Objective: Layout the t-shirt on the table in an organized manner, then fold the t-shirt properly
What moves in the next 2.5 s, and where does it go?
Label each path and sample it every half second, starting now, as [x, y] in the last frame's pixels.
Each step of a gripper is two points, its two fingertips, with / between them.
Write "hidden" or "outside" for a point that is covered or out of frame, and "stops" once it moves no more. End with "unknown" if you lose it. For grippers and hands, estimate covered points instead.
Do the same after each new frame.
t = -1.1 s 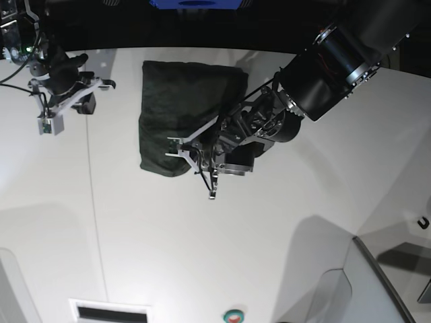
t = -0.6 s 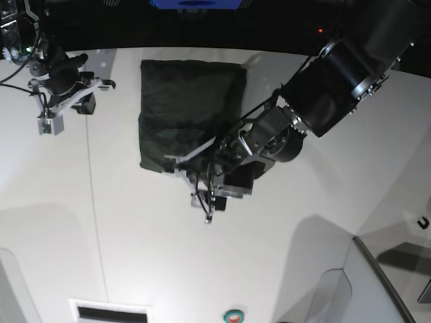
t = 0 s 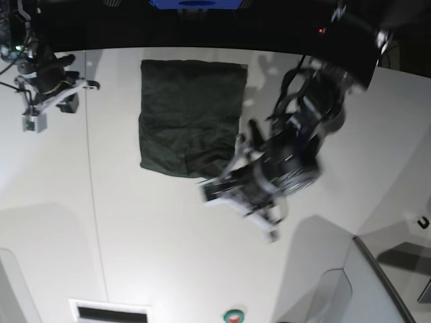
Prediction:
robot's left gripper: [243, 197]/[243, 197] [310, 66]/[310, 66] outside outside outside outside
robot's right gripper: [77, 112]/[76, 112] [56, 63]/[55, 63] outside outside outside outside

